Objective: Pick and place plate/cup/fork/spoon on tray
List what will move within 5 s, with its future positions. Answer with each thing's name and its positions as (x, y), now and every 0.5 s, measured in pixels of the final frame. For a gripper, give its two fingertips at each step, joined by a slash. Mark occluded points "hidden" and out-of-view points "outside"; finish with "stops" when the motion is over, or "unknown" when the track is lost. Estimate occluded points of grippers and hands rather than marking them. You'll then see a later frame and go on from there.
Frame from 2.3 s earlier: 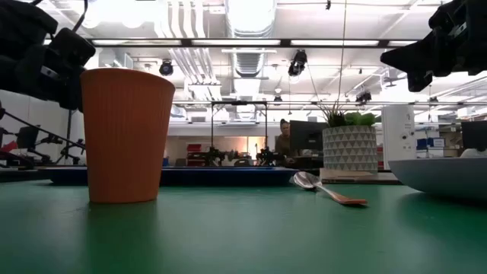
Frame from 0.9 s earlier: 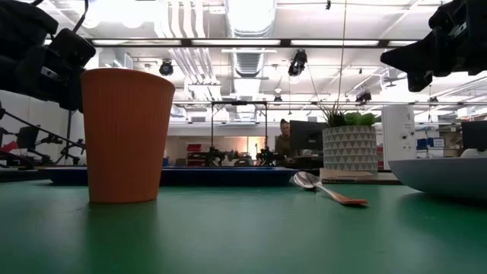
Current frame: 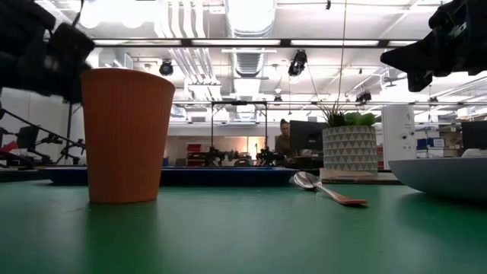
orange ribbed cup: (126, 133) (126, 133) (126, 133) (126, 133) (126, 133) (126, 133) (126, 133) (126, 133) (126, 133) (130, 129) (147, 109)
robot's left gripper: (133, 95)/(133, 95) (128, 7)/(128, 7) outside outside outside (129, 54)/(129, 54) (120, 59)/(120, 59) (124, 78)/(119, 67) (125, 97)/(120, 89) (131, 99)/(129, 92) (131, 96)/(130, 95)
robot's right gripper: (380, 60)/(380, 61) (380, 59)/(380, 60) (382, 36)/(382, 37) (392, 3)/(392, 4) outside stops

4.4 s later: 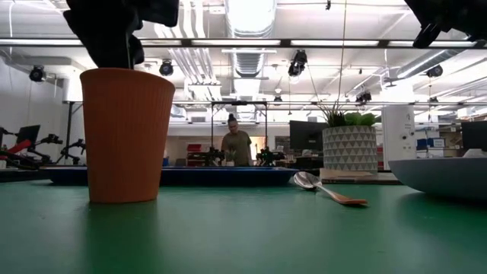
orange ribbed cup: (126, 133) (144, 113) (161, 94) (178, 74) (190, 86) (174, 115) (157, 132) (152, 144) (147, 149) (145, 152) (144, 152)
robot's left gripper: (131, 100)/(128, 92) (131, 97)/(130, 94) (135, 87)/(135, 87) (170, 49)/(170, 49) (180, 68)/(180, 68) (165, 94)/(165, 94) (140, 118)/(140, 118) (141, 125)/(141, 125) (135, 128)/(135, 128) (133, 134)/(133, 134) (131, 134)/(133, 134)

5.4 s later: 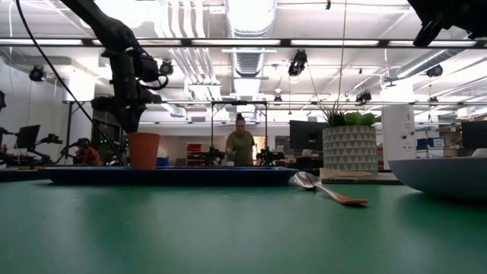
robot's left gripper: (129, 132)/(133, 132) (134, 108)/(137, 107) (157, 78)/(160, 76) (169, 74)/(172, 71) (151, 105)/(154, 101) (74, 92)/(80, 86) outside outside outside outside outside

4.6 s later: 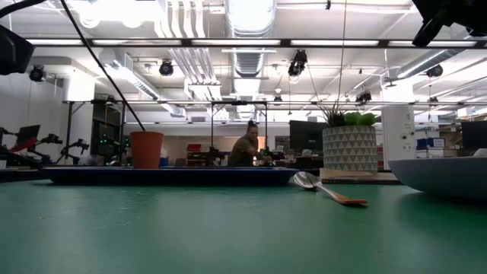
fork with orange handle: hidden hidden hidden hidden hidden hidden (8, 173) (13, 160) (29, 133) (55, 98) (91, 74)
robot's left gripper: outside outside outside outside outside outside outside outside (2, 122)/(3, 122) (63, 97)/(64, 97) (137, 75)/(137, 75)

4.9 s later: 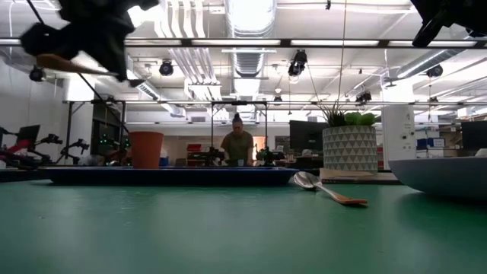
fork with orange handle: (87, 71) (117, 98) (147, 125) (163, 144) (160, 152) (158, 160) (157, 162) (156, 163) (156, 167) (159, 167) (161, 167)
robot's left gripper: (126, 78)/(126, 78) (179, 79)/(179, 79) (178, 121)/(178, 121) (167, 147)/(168, 147) (173, 152)/(173, 152) (167, 154)/(167, 154) (164, 156)/(165, 156) (160, 157)/(161, 157) (160, 162)/(160, 162) (168, 160)/(168, 159) (167, 160)/(168, 160)

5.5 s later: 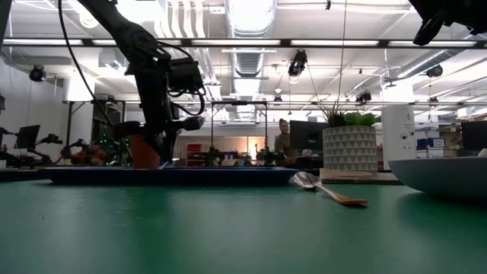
robot's left gripper: (167, 160)/(167, 160) (167, 160)/(167, 160) (167, 160)/(167, 160) (166, 160)/(167, 160) (166, 160)/(167, 159) (165, 160)/(168, 159) (165, 160)/(168, 159) (167, 157)/(169, 157) (176, 137)/(178, 136) (180, 132)/(183, 131) (182, 131)/(184, 131)

